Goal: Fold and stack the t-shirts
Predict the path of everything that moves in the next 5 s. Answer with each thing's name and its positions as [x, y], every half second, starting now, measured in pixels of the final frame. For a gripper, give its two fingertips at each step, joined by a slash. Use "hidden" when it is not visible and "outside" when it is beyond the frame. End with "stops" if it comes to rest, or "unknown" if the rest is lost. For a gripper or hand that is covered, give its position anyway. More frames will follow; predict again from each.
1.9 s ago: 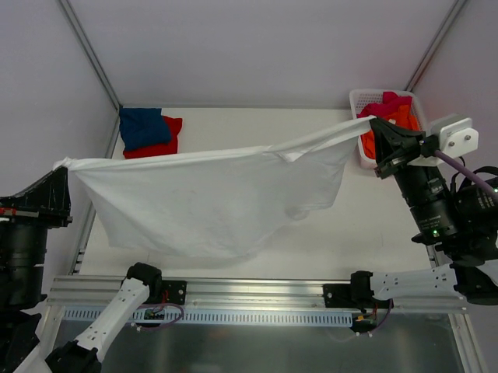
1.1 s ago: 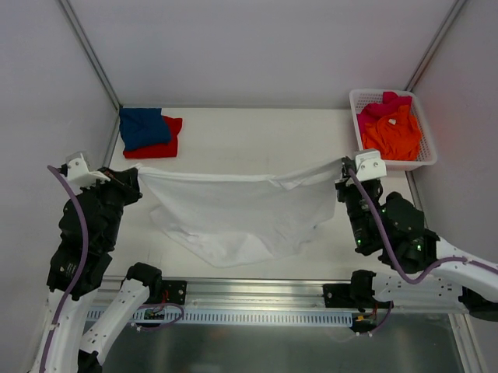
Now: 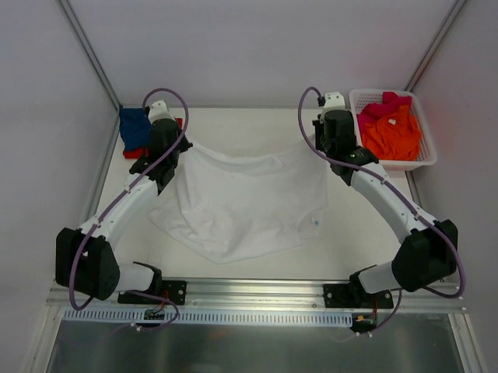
white t-shirt: [243, 200] [240, 181] [237, 174] stops
robot's left gripper: [181, 133]/[181, 133] [188, 111]/[188, 111] [177, 114]/[200, 106] [175, 140]/[201, 131] [180, 183]/[206, 174] [165, 202]/[189, 190] [161, 211]/[184, 198] stops
robot's right gripper: [323, 133]/[323, 133] [317, 118]/[318, 118] [306, 125]/[322, 124] [297, 145]/[313, 143] [284, 188]/[300, 185] [285, 196]/[301, 193] [285, 213]/[300, 210] [279, 237]/[293, 233] [258, 221]/[275, 215] [251, 214]/[266, 208] [256, 220]/[263, 218]

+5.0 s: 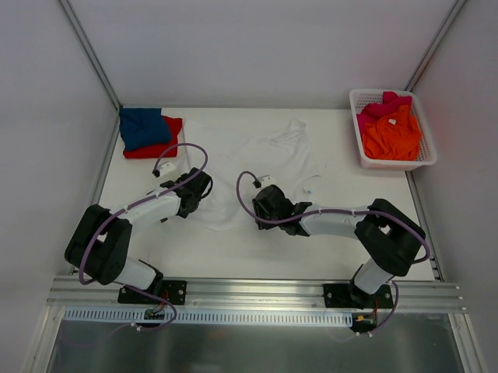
white t-shirt: [237, 174] [237, 175] [242, 181] [253, 197] stops
robot's left gripper: [161, 211]/[184, 198] [160, 211]/[184, 198] [160, 211]/[184, 198] [160, 211]/[184, 198] [160, 211]/[184, 198] [160, 211]/[184, 199] [169, 209]/[194, 197] [180, 216]/[205, 204] [179, 219]/[203, 207] [166, 226]/[189, 210] [161, 226]/[182, 208]
robot's right gripper: [257, 220]/[263, 218] [260, 220]/[260, 220] [266, 184]/[266, 184] [282, 166]/[282, 166] [281, 176]/[281, 176] [276, 159]/[281, 158] [281, 169]/[286, 169] [255, 194]/[261, 193] [254, 203]/[261, 200] [257, 198]/[262, 193] [256, 198]/[261, 194]

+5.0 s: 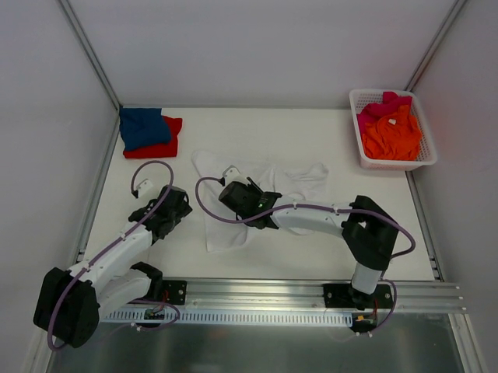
white t-shirt: [255, 197] [255, 197] [255, 197] [255, 197] [255, 197] [255, 197] [255, 197] [256, 196] [262, 183] [245, 169] [241, 163]
robot's left gripper: [160, 225]/[182, 208] [162, 226]/[183, 209] [165, 227]/[187, 210] [190, 234]/[212, 223] [199, 244]/[218, 233] [203, 252]/[212, 247] [207, 245]/[209, 244] [208, 239]/[209, 239] [185, 178]/[186, 177] [135, 138]/[135, 138] [102, 110]/[103, 109]
robot's right gripper: [257, 198]/[262, 193] [261, 199]/[265, 195] [271, 194]/[271, 194] [275, 190]/[275, 190] [284, 185]/[284, 185] [284, 184]/[284, 184] [285, 184]/[285, 184] [292, 179]/[292, 179] [324, 154]/[324, 154] [364, 128]/[364, 128] [374, 105]/[374, 105]

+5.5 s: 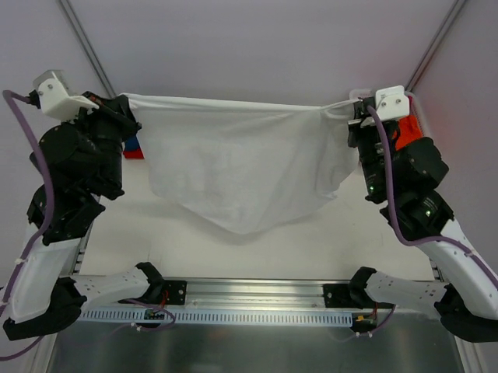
white t-shirt: [241, 159] [243, 132] [253, 103] [242, 92] [245, 149] [241, 177] [245, 186] [245, 191] [244, 196] stops
robot's left gripper: [120, 95]/[120, 95] [152, 65]/[153, 64] [165, 49]/[165, 48] [148, 44]/[148, 43] [172, 147]/[173, 147] [182, 193]/[183, 193] [181, 213]/[181, 212] [177, 228]/[178, 227] [169, 228]/[183, 218] [167, 211]/[186, 199] [177, 177]/[195, 167]
robot's right gripper: [359, 98]/[359, 98] [339, 73]/[339, 73] [338, 43]/[338, 43] [333, 61]/[333, 61] [307, 147]/[307, 147] [293, 197]/[293, 197] [284, 232]/[284, 232] [279, 248]/[279, 248] [278, 243]/[290, 239] [301, 204]/[315, 202] [302, 176]/[314, 177]

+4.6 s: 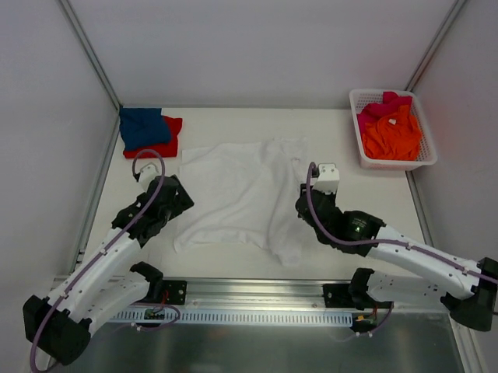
robot's left gripper: [169, 208]/[188, 197] [178, 174]/[195, 164] [182, 159]/[197, 150] [181, 144]/[194, 137] [174, 146]/[186, 140] [178, 152]/[188, 147] [183, 155]/[191, 150] [178, 153]/[188, 148] [179, 152]/[188, 147] [184, 152]/[189, 149] [186, 152]/[186, 152]
robot's right gripper: [303, 198]/[317, 198] [303, 173]/[314, 173] [304, 151]/[314, 152] [308, 144]/[317, 146] [310, 141]/[319, 144] [311, 144]/[320, 147] [311, 143]/[319, 146] [313, 141]/[321, 144] [313, 141]/[322, 144] [315, 145]/[323, 148] [313, 147]/[321, 151]

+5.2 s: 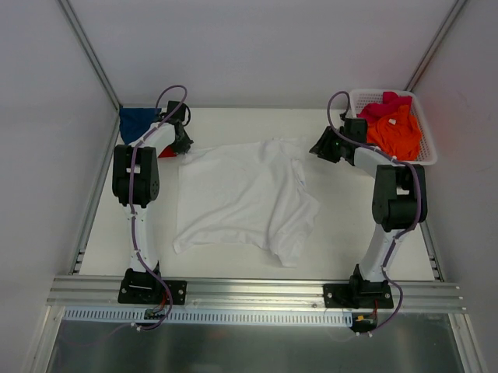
robot's right gripper: [311, 151]/[319, 155] [310, 141]/[316, 145] [298, 159]/[304, 161] [295, 155]/[301, 158] [296, 152]/[302, 155] [294, 156]/[299, 159] [290, 159]/[295, 161] [291, 162]/[291, 162] [303, 163]/[303, 163] [326, 168]/[326, 168] [341, 175]/[342, 176]

